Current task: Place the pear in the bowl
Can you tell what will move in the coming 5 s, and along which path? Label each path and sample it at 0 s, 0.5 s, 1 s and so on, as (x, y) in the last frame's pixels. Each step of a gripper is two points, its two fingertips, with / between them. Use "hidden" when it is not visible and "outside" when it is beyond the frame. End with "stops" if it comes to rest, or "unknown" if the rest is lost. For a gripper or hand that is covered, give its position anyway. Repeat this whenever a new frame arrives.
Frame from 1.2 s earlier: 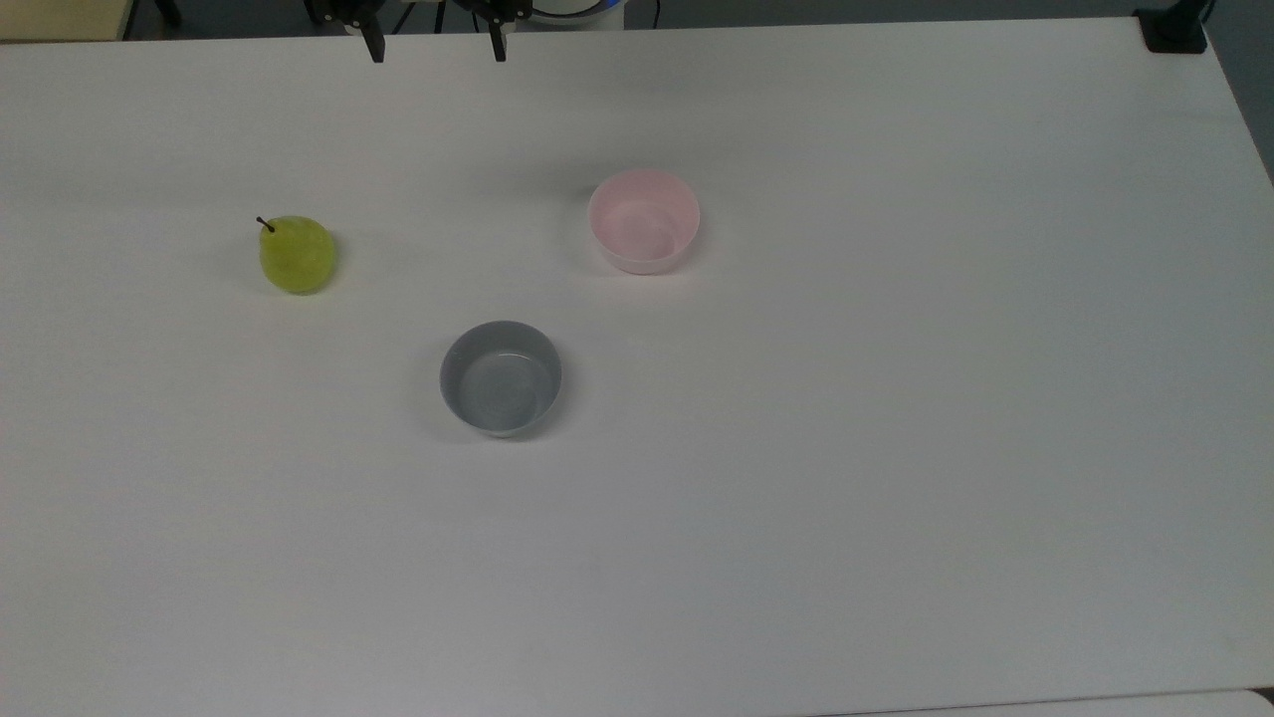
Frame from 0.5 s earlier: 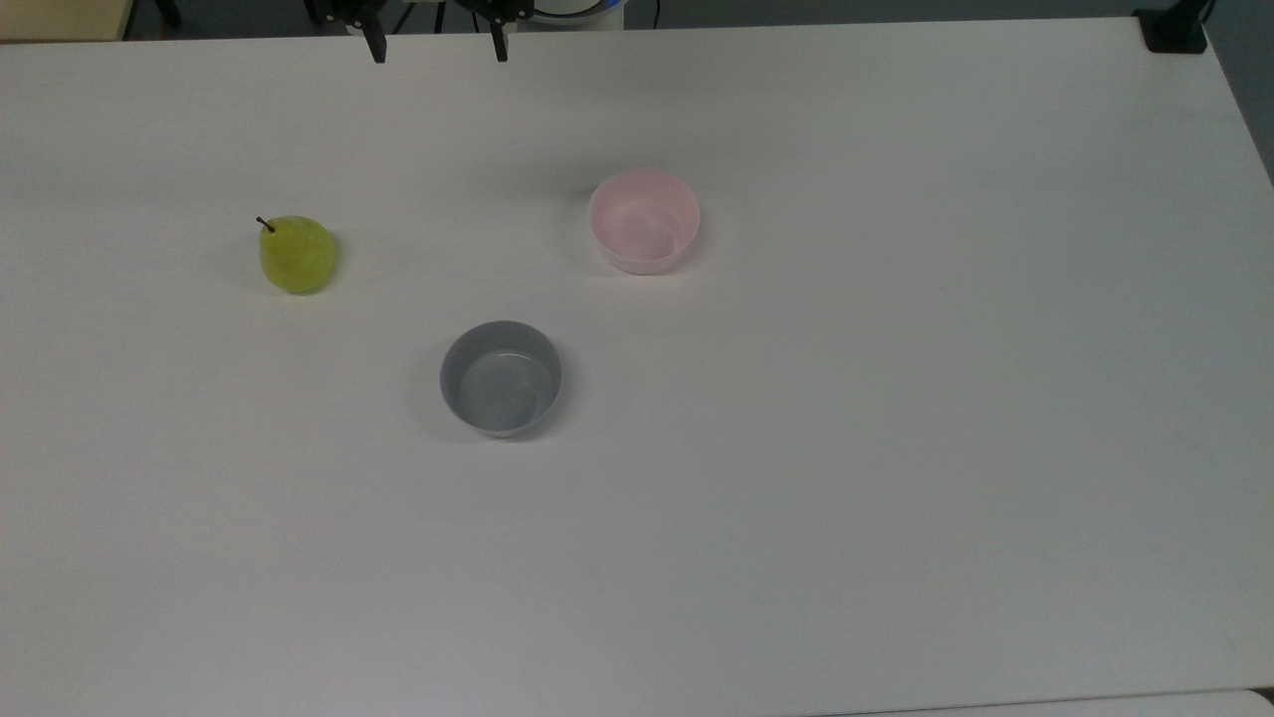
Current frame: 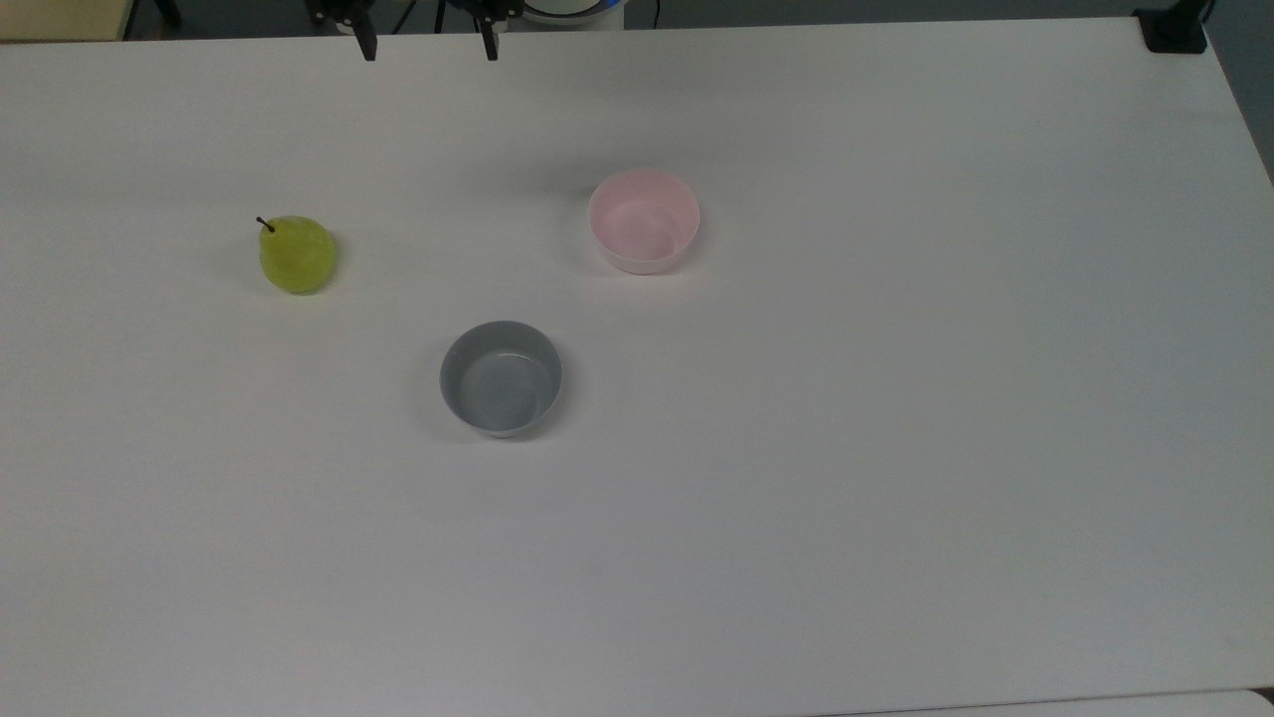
green pear: (299, 255) (299, 255) (299, 255) (299, 255) (299, 255) (300, 255) (303, 249) (333, 196) (440, 135) (578, 126) (637, 196)
gripper: (377, 48)/(487, 48) (260, 32)/(373, 19) (230, 123)/(333, 116) (221, 179)/(318, 175) (238, 229)/(329, 225) (265, 254)/(326, 250) (267, 252)/(326, 251) (278, 198)/(339, 196) (397, 106)/(462, 99) (556, 117)/(619, 110) (610, 200)/(668, 193)

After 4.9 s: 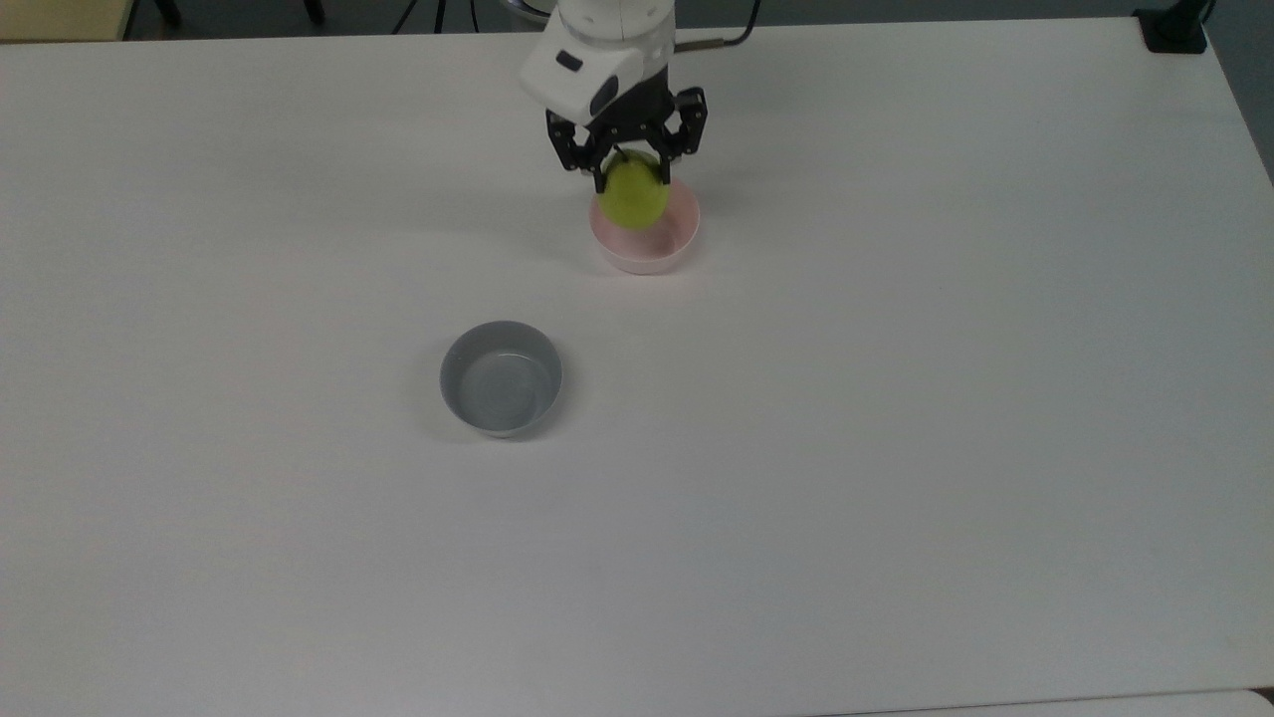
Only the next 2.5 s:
green pear: (633, 191) (652, 217) (649, 223) stops
gripper: (603, 187)/(662, 179) (625, 219)/(681, 210) (623, 225)/(678, 217) (606, 218)/(689, 209) (560, 144)/(653, 142) (419, 66)/(526, 76)

